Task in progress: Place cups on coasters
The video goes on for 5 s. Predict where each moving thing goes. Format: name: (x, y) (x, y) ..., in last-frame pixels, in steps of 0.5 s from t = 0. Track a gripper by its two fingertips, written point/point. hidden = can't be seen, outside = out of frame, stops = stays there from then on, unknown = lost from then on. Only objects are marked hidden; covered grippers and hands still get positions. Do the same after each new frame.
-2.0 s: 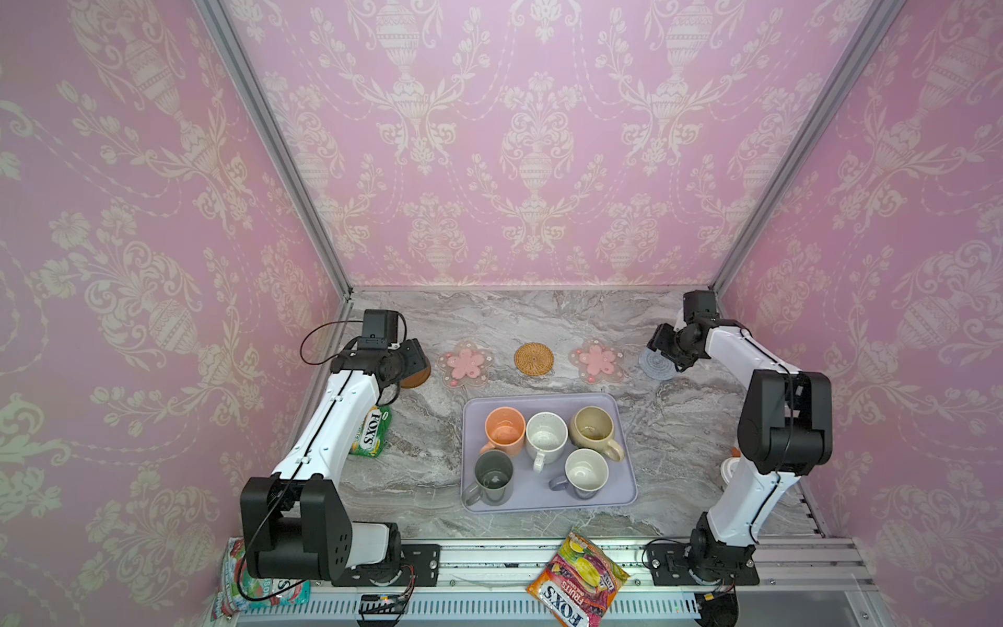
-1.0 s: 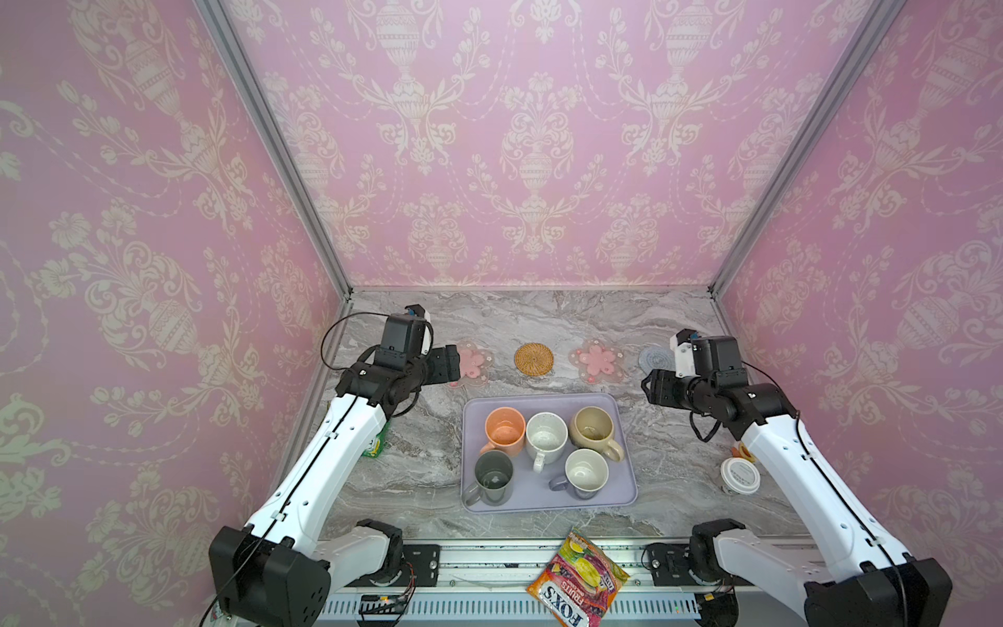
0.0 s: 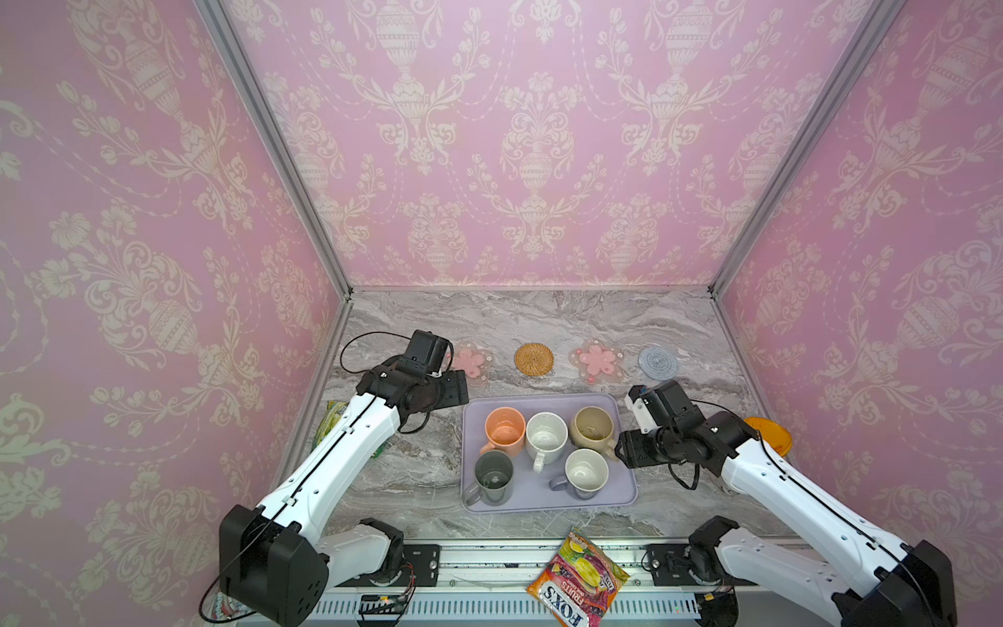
tan mug: (594, 431) (594, 431) (594, 427) (595, 423) (598, 419) (596, 409) (584, 388) (566, 362) (547, 348) (537, 342) (535, 342)
robot's right gripper: (616, 452)/(639, 448) (602, 454)/(624, 449) (598, 452)/(611, 448) (601, 448)/(608, 446) (605, 442)/(611, 440) (605, 431)/(611, 429) (593, 408)/(599, 406) (573, 378)/(579, 377) (554, 362)/(559, 360) (542, 357)/(548, 356) (540, 354)/(546, 353)

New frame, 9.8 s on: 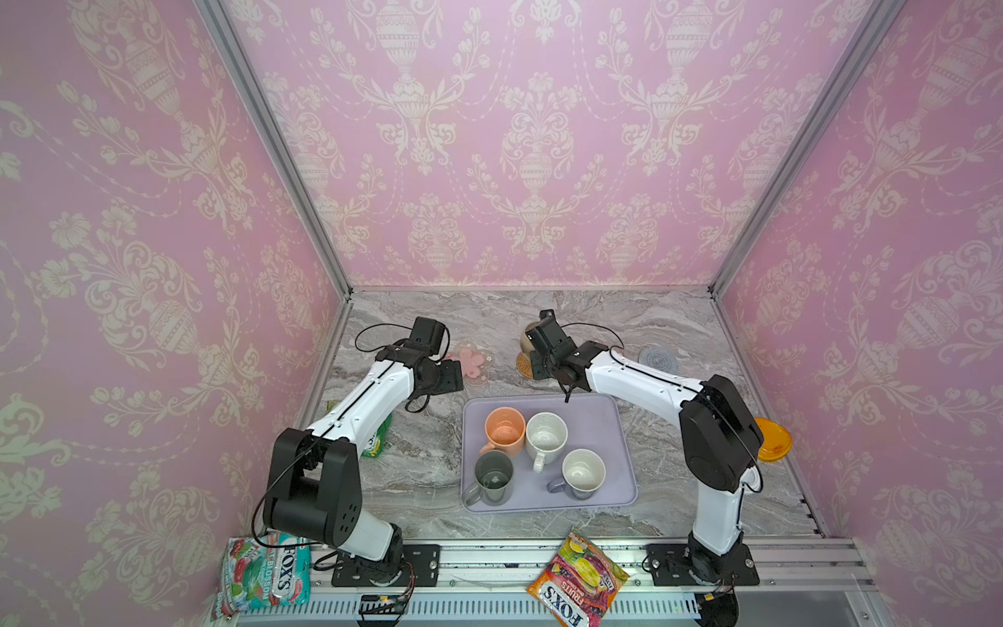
robot's left gripper: (427, 387)/(458, 382) (427, 388)/(458, 382) (427, 388)/(458, 382) (428, 388)/(459, 382) (426, 389)/(459, 385) (421, 401)/(454, 398) (421, 409)/(454, 408) (426, 414)/(459, 414) (468, 392)/(498, 393) (477, 400)/(506, 402) (460, 416)/(489, 417)
robot's right gripper: (543, 357)/(549, 356) (541, 364)/(547, 362) (540, 369)/(546, 368) (531, 376)/(548, 373) (544, 369)/(565, 366) (566, 383)/(588, 379) (574, 411)/(594, 407) (580, 416)/(601, 411) stops

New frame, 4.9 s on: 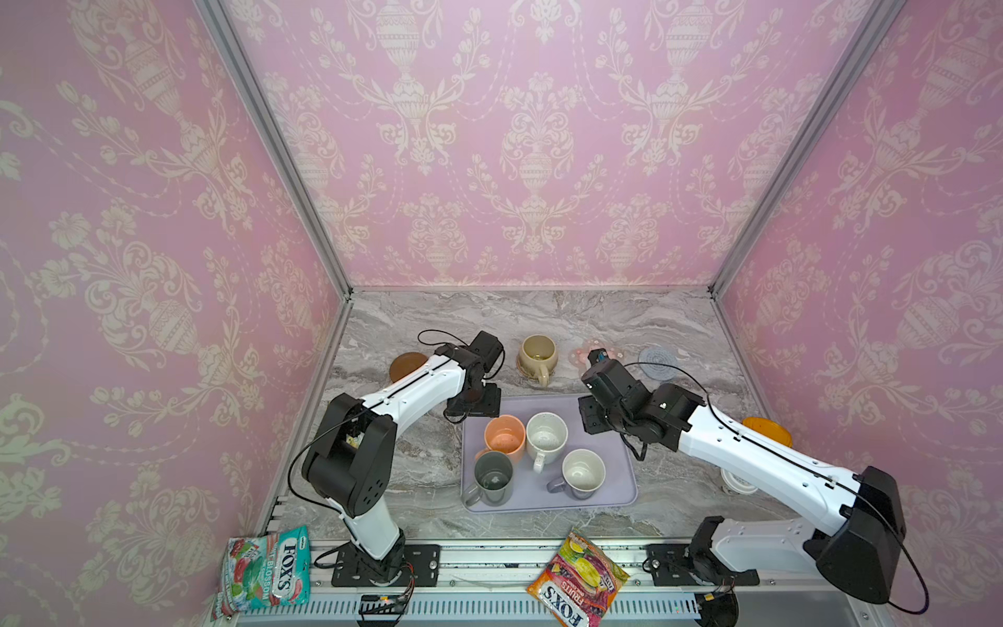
lavender mug with white interior: (581, 473) (581, 473) (581, 473) (581, 473) (581, 473) hidden hidden hidden hidden (600, 462) hidden
robot's left gripper: (464, 413)/(493, 414) (451, 433)/(480, 434) (435, 445)/(466, 449) (423, 450)/(453, 455) (423, 448)/(451, 452) (422, 446)/(451, 449) (425, 445)/(454, 447) (431, 443)/(459, 446) stops
robot's right gripper: (580, 409)/(603, 403) (575, 408)/(597, 403) (581, 415)/(602, 410) (593, 421)/(603, 418) (568, 467)/(574, 464) (560, 511)/(568, 506) (558, 500)/(565, 497) (579, 485)/(585, 483) (594, 476)/(605, 474) (576, 477)/(593, 473) (572, 472)/(593, 469)

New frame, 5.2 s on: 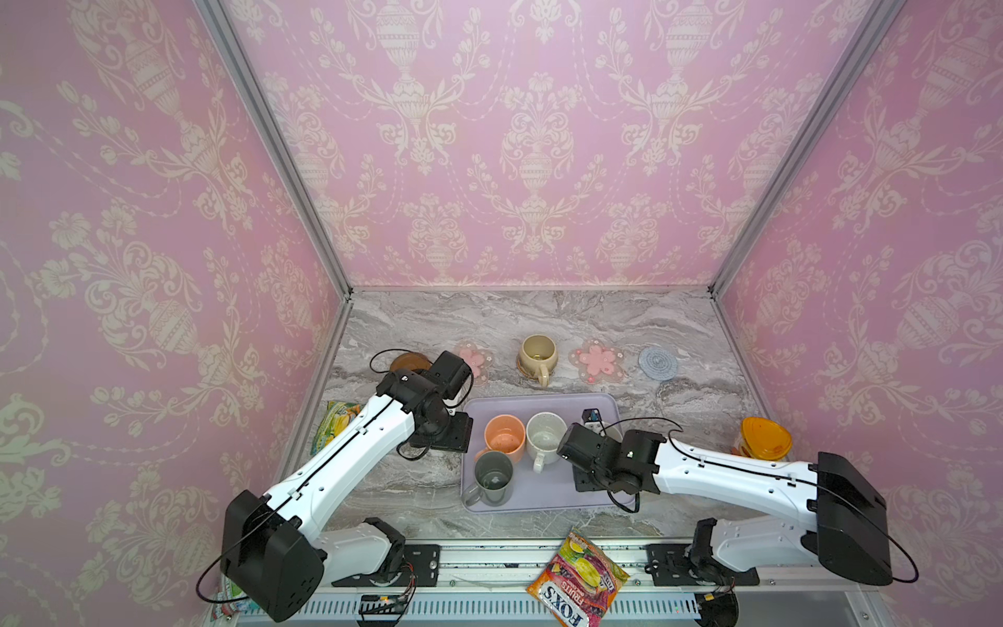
lavender mug with white interior: hidden hidden (610, 442) hidden hidden hidden hidden hidden (621, 407) (638, 380) (648, 362)
robot's left gripper: (436, 442)/(466, 445) (442, 441)/(471, 444) (441, 443)/(470, 446) (441, 443)/(470, 446) (440, 443)/(470, 447) (442, 443)/(471, 447) (443, 442)/(472, 445) (444, 442)/(473, 445) (443, 436)/(472, 440) (445, 415)/(473, 416) (443, 401)/(471, 400)
robot's right gripper: (577, 472)/(597, 470) (593, 474)/(614, 473) (614, 473)/(636, 472) (594, 474)/(615, 472) (597, 471)/(614, 470) (612, 471)/(626, 471) (610, 473)/(616, 473) (612, 461)/(617, 460) (623, 432)/(629, 432) (639, 406)/(645, 406) (650, 383)/(655, 384)

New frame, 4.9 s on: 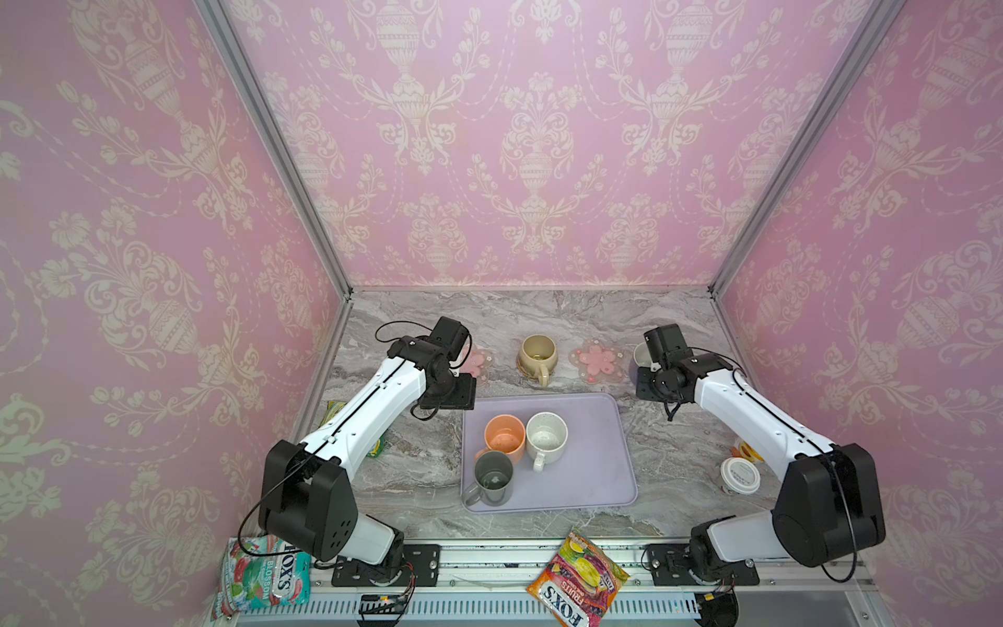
lavender mug with white interior: (647, 364) (652, 356) (657, 348) (661, 345) (663, 348) stops
robot's left gripper: (443, 403)/(471, 403) (446, 396)/(472, 396) (451, 390)/(477, 389) (453, 386)/(479, 385) (454, 384)/(480, 383) (455, 384)/(481, 383) (456, 385)/(481, 384) (455, 388)/(481, 387) stops
robot's right gripper: (648, 387)/(654, 388) (659, 364)/(664, 365) (662, 361)/(667, 362) (666, 363)/(671, 363) (668, 370)/(673, 370) (666, 372)/(672, 372) (667, 372)/(673, 373) (667, 366)/(672, 366) (665, 371)/(670, 371) (662, 373)/(675, 374) (670, 364)/(686, 366)

